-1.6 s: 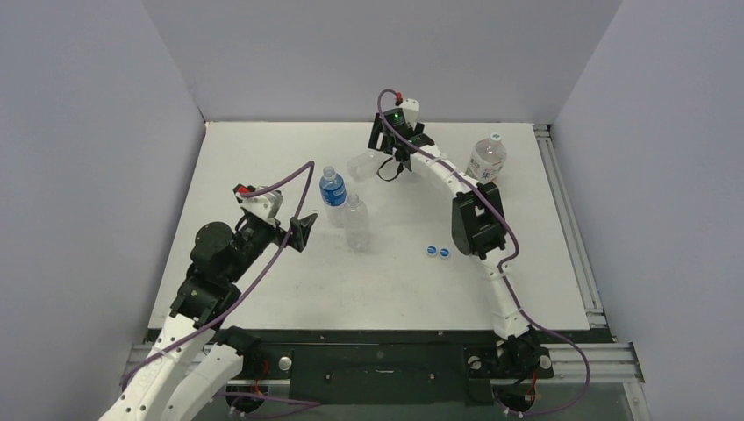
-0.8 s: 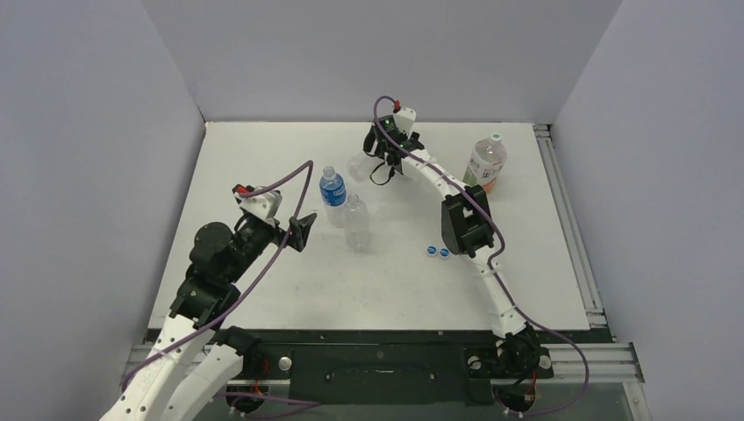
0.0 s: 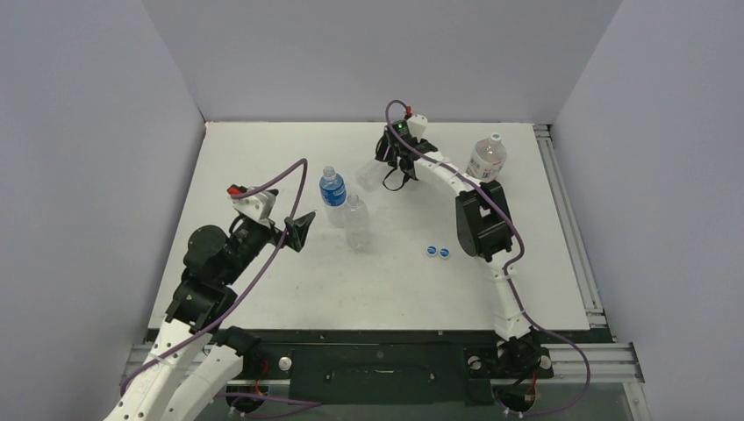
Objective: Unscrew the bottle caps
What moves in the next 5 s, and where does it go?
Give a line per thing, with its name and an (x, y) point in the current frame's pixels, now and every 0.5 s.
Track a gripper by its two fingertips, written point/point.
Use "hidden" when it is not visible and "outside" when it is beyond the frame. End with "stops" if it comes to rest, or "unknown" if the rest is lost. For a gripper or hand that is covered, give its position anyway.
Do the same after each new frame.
clear plastic bottle with blue-and-white cap: (377, 170) (378, 171) (382, 173) (389, 175) (396, 176) (409, 174) (394, 136) (363, 152) (338, 161) (325, 166) (313, 172)
robot's left gripper: (278, 190)/(314, 211) (278, 191)/(314, 211) (278, 190)/(314, 211) (278, 189)/(314, 210) (279, 191)/(315, 211) (284, 195)/(318, 215) (294, 190)/(324, 213) (305, 190)/(328, 214) (314, 194)/(329, 224) (314, 193)/(327, 226) (316, 203)/(322, 217)
robot's right gripper: (385, 158)/(406, 165) (378, 149)/(403, 157) (379, 165)/(407, 172) (380, 167)/(406, 174) (384, 170)/(400, 174) (399, 179)/(413, 183) (380, 130)/(396, 128) (334, 166)/(348, 157) (319, 163)/(327, 154) (304, 173)/(309, 165) (295, 182)/(302, 172)

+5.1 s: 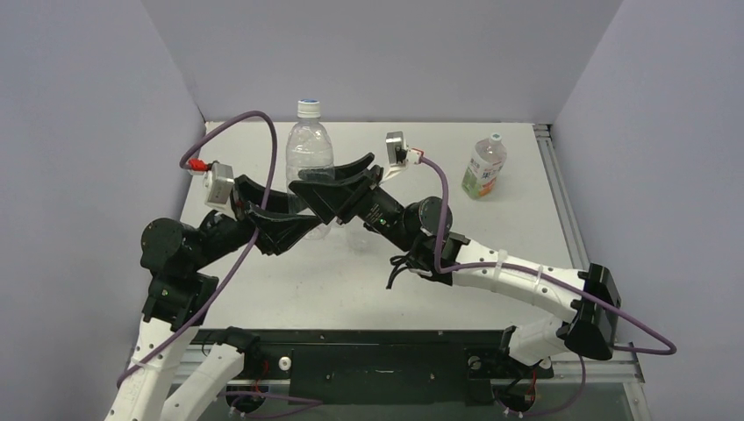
clear plastic bottle with blue-and-white cap: (309, 173) (320, 178) (315, 181) (304, 204) (299, 219) (297, 225) (292, 233) (293, 231) (298, 228) stops
robot's left gripper: (315, 201)/(321, 215) (316, 204)/(322, 217) (314, 207)/(321, 220) (310, 196)/(326, 225) (311, 204)/(320, 224) (311, 211)/(320, 231) (304, 215)/(315, 238) stops
robot's right gripper: (292, 181)/(300, 169) (306, 177)/(321, 153) (310, 160)/(318, 143) (301, 178)/(308, 162) (290, 199)/(299, 180) (300, 205)/(316, 181) (322, 167)/(342, 150) (305, 180)/(323, 170) (308, 179)/(326, 170) (309, 178)/(315, 175) (306, 179)/(329, 170)

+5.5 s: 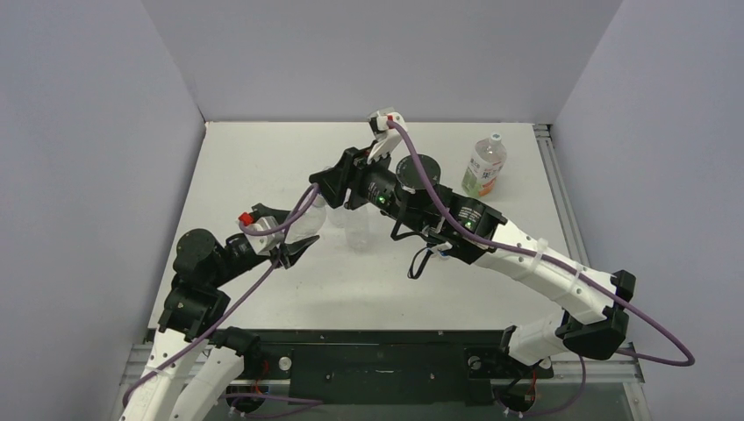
clear plastic bottle with blue-and-white cap: (301, 222) (302, 219) (300, 218) (301, 228) (300, 233) (292, 212) (286, 203) (286, 201) (301, 222) (303, 236) (296, 221)
robot's left gripper: (306, 213)/(318, 232) (306, 211)/(318, 229) (306, 212)/(318, 230) (310, 215)/(319, 233) (313, 220)/(319, 242) (300, 194)/(313, 211) (296, 189)/(311, 206) (297, 189)/(311, 205) (312, 205)/(322, 223) (319, 220)/(323, 240) (308, 203)/(317, 223)
robot's right gripper: (311, 178)/(327, 171) (307, 186)/(319, 181) (306, 187)/(316, 182) (311, 197)/(314, 186) (310, 203)/(311, 188) (302, 167)/(327, 153) (299, 169)/(318, 161) (299, 166)/(312, 160) (311, 184)/(318, 173) (313, 206)/(312, 189) (321, 208)/(325, 162)

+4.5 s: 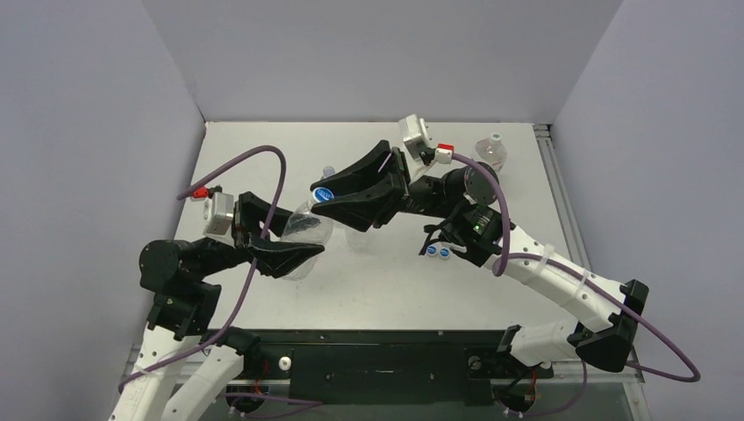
clear plastic bottle with blue-and-white cap: (303, 237) (295, 220) (286, 206) (285, 203) (287, 203) (292, 211) (300, 231) (304, 239) (300, 225) (295, 211) (294, 203)
robot's left gripper: (319, 220)/(323, 241) (307, 202)/(316, 222) (297, 188)/(311, 207) (297, 187)/(312, 205) (298, 185)/(312, 203) (307, 198)/(319, 216) (322, 226)/(324, 248) (316, 215)/(323, 236) (305, 193)/(317, 213) (304, 187)/(317, 206) (305, 186)/(318, 204)
robot's right gripper: (312, 206)/(311, 189) (323, 204)/(329, 159) (291, 160)/(320, 140) (291, 162)/(319, 146) (294, 166)/(306, 159) (303, 180)/(312, 169) (314, 210)/(312, 194) (317, 192)/(321, 165) (302, 160)/(335, 139) (296, 166)/(327, 149) (303, 165)/(315, 159)

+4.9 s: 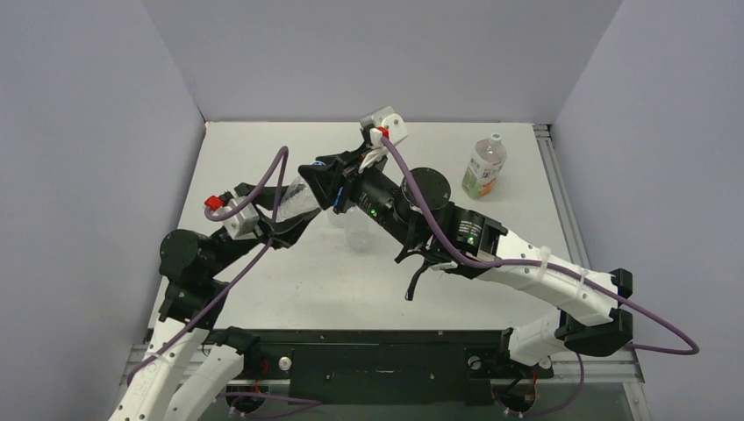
clear plastic bottle with blue-and-white cap: (293, 200) (300, 222) (305, 236) (300, 217) (291, 205) (289, 200) (293, 203) (305, 224) (306, 236) (303, 222) (293, 199)
robot's left gripper: (305, 186)/(318, 204) (308, 196)/(320, 214) (322, 226)/(325, 246) (314, 206)/(323, 226) (299, 184)/(313, 202) (300, 183)/(314, 201) (302, 186)/(316, 203) (319, 211)/(326, 230) (321, 221)/(325, 242) (315, 206)/(323, 226) (305, 184)/(318, 201)
robot's right gripper: (302, 166)/(316, 158) (300, 172)/(308, 162) (310, 208)/(307, 194) (316, 194)/(324, 157) (301, 158)/(332, 138) (298, 166)/(315, 157) (300, 169)/(312, 161) (312, 196)/(314, 182) (312, 206)/(308, 190) (336, 197)/(341, 154) (297, 171)/(326, 152)

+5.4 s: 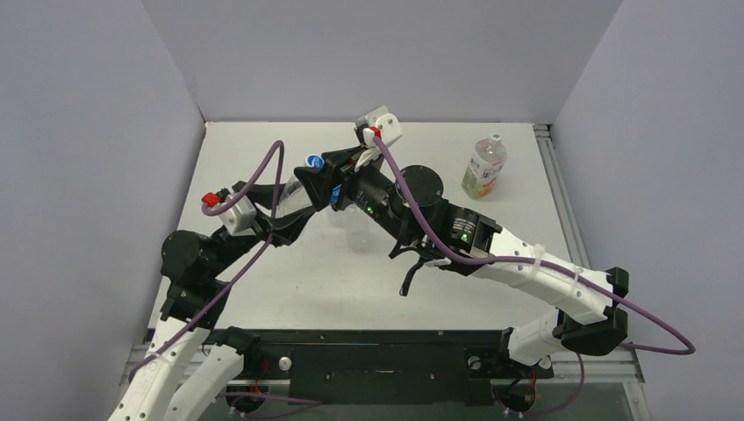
clear plastic bottle with blue-and-white cap: (291, 198) (291, 198) (294, 205) (308, 231) (306, 223) (300, 211) (297, 204) (298, 206) (301, 219) (301, 222) (299, 215)
robot's left gripper: (304, 183)/(317, 200) (303, 183)/(317, 201) (305, 191)/(317, 209) (321, 216)/(327, 236) (318, 209)/(325, 228) (308, 193)/(319, 211) (307, 192)/(319, 209) (308, 192)/(319, 210) (314, 207)/(322, 227) (313, 207)/(321, 226) (306, 193)/(318, 211)
robot's right gripper: (298, 167)/(322, 154) (299, 161)/(312, 154) (295, 171)/(305, 160) (315, 201)/(315, 187) (317, 202)/(325, 165) (313, 157)/(349, 132) (299, 168)/(323, 153) (301, 168)/(312, 160) (306, 194)/(307, 179) (307, 209)/(307, 167) (303, 166)/(333, 134)

